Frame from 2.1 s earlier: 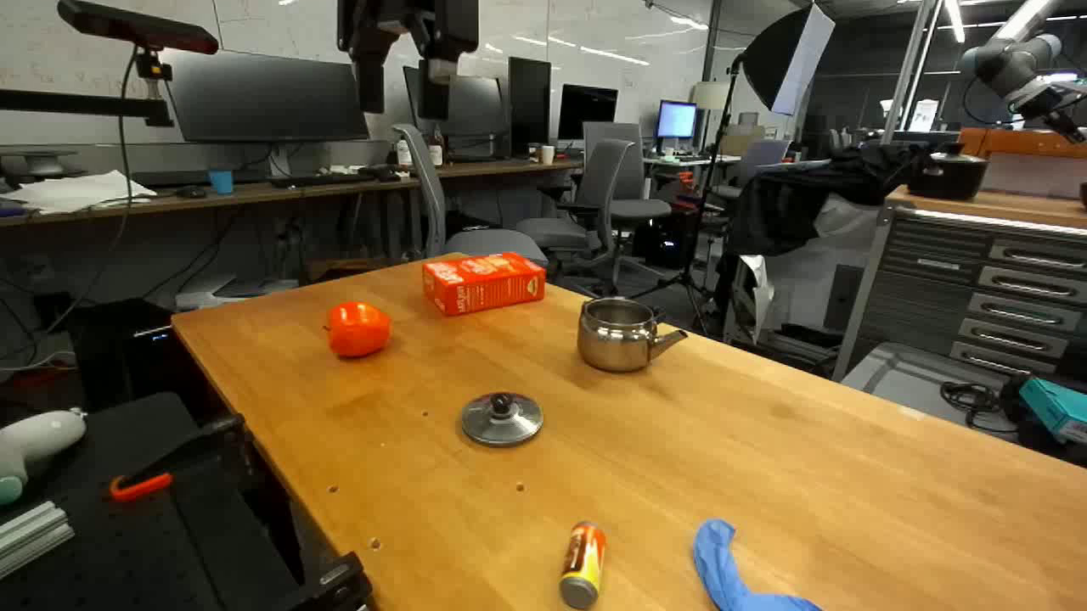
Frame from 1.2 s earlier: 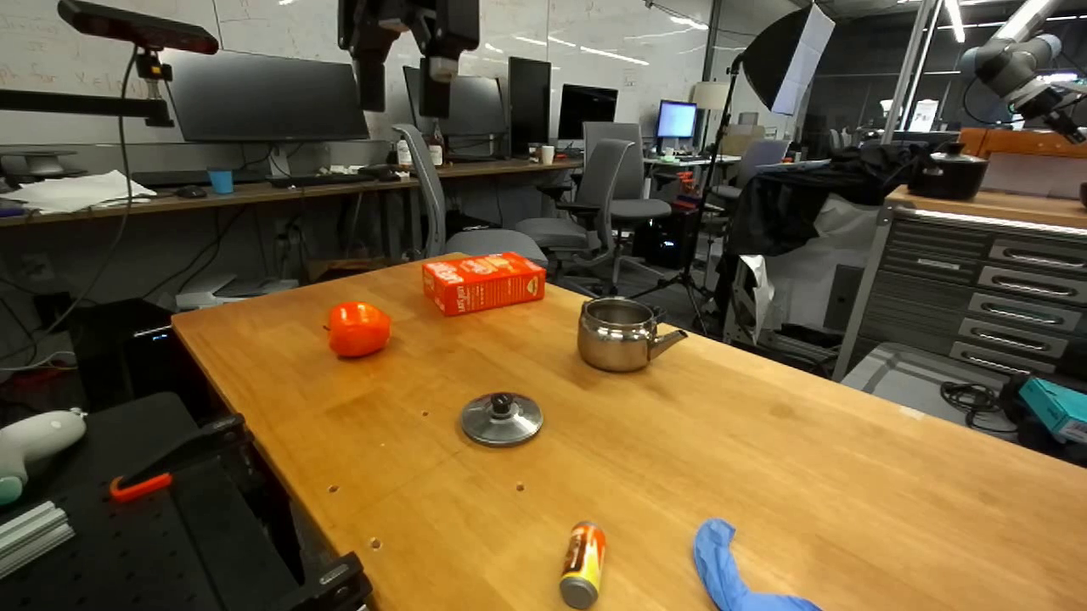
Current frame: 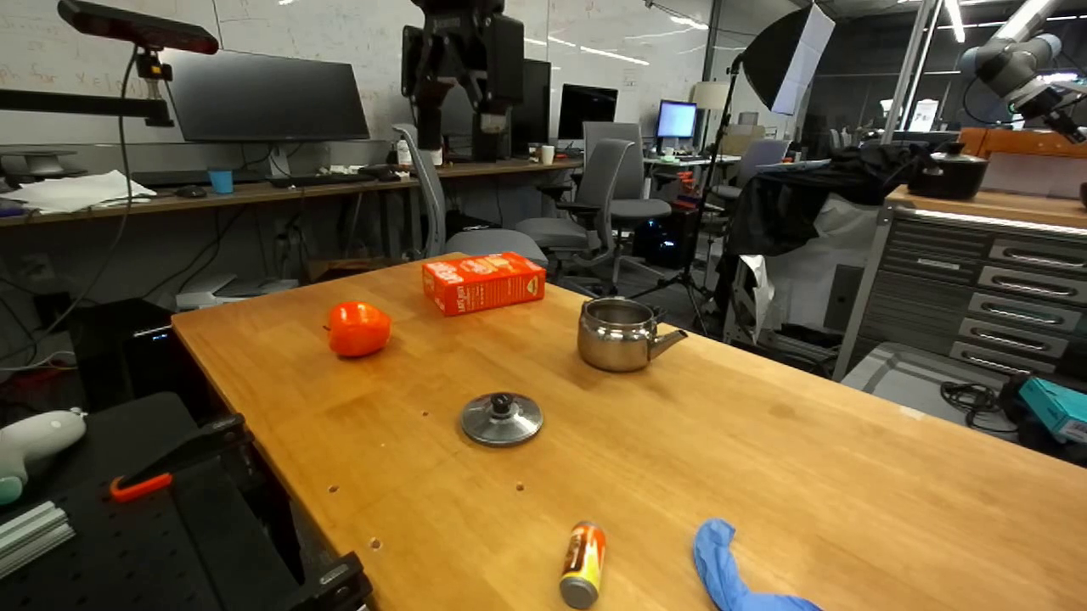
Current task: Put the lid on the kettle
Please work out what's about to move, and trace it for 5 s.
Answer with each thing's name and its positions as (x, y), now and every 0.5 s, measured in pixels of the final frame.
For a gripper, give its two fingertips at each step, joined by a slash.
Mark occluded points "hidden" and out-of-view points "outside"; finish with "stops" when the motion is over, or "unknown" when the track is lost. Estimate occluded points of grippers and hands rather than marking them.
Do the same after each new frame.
gripper: (484, 161)/(432, 151) (503, 206)/(450, 192) (519, 254)/(464, 237) (527, 289)/(471, 271) (525, 328)/(469, 308) (526, 359)/(468, 338) (532, 376)/(472, 354) (536, 387)/(477, 365) (533, 405)/(474, 383) (522, 418)/(478, 402) (515, 407)/(497, 400)

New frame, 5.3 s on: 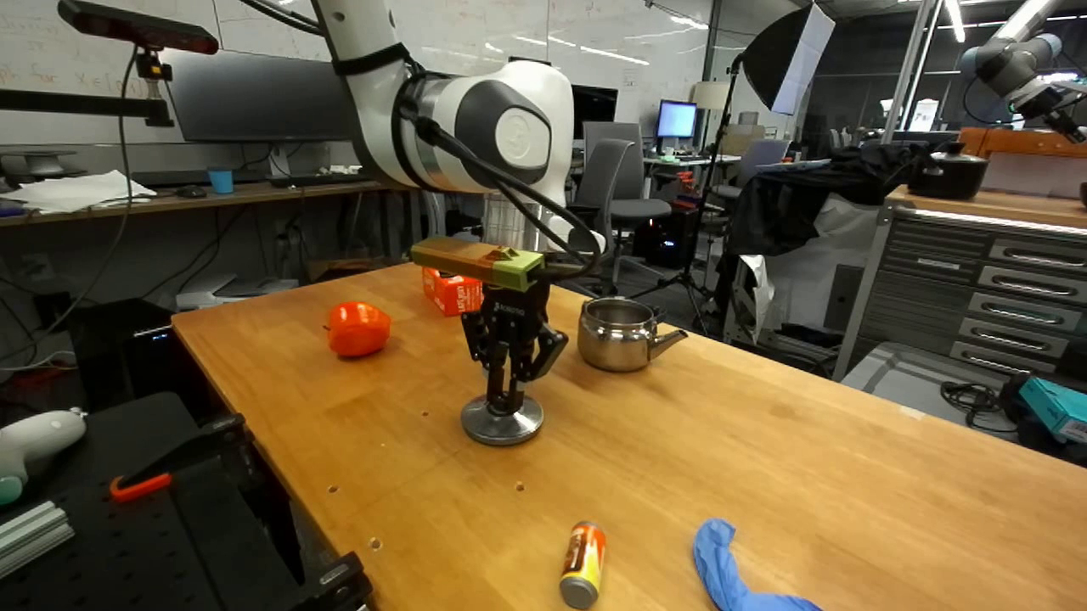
metal lid with black knob: (501, 417) (509, 389) (528, 319) (547, 270) (571, 242) (599, 241) (620, 251) (625, 266) (625, 282) (625, 299) (618, 309)
gripper: (514, 407)/(496, 400) (521, 381)/(504, 373) (541, 313)/(525, 307) (558, 261)/(543, 257) (580, 229)/(567, 225) (608, 234)/(596, 229) (632, 244)/(620, 239) (638, 269)/(627, 264) (634, 282)/(622, 277) (635, 293)/(623, 288) (628, 303)/(616, 297)

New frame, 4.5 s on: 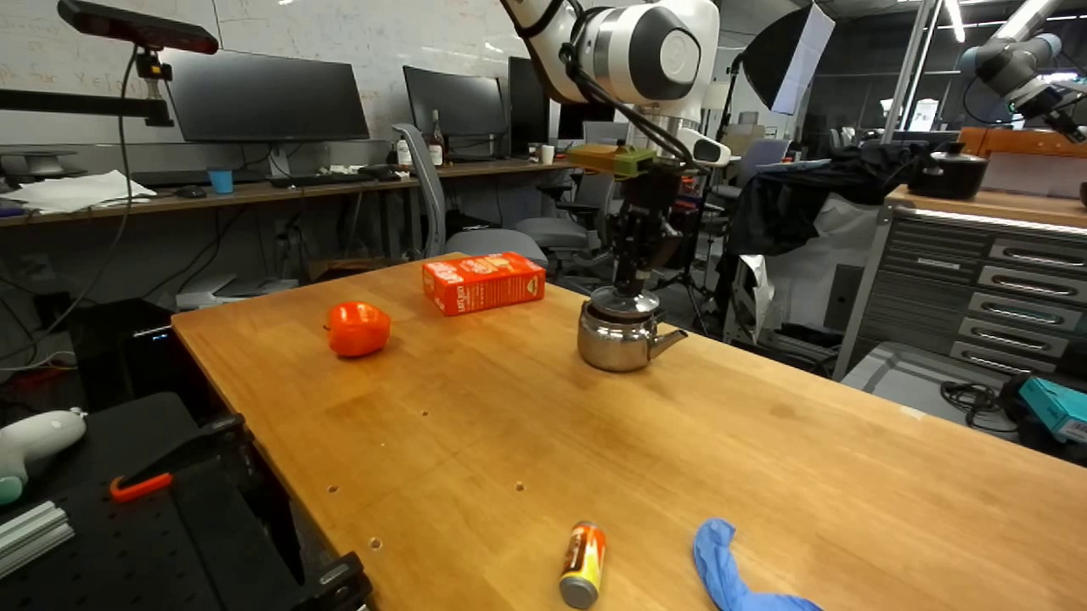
gripper: (634, 295)/(623, 289) (627, 303)/(616, 297) (625, 302)/(613, 295) (627, 298)/(616, 292) (630, 304)/(619, 297) (630, 306)/(619, 300) (640, 310)/(618, 302) (645, 288)/(600, 275) (623, 231)/(572, 225) (589, 206)/(531, 202) (551, 204)/(484, 199)

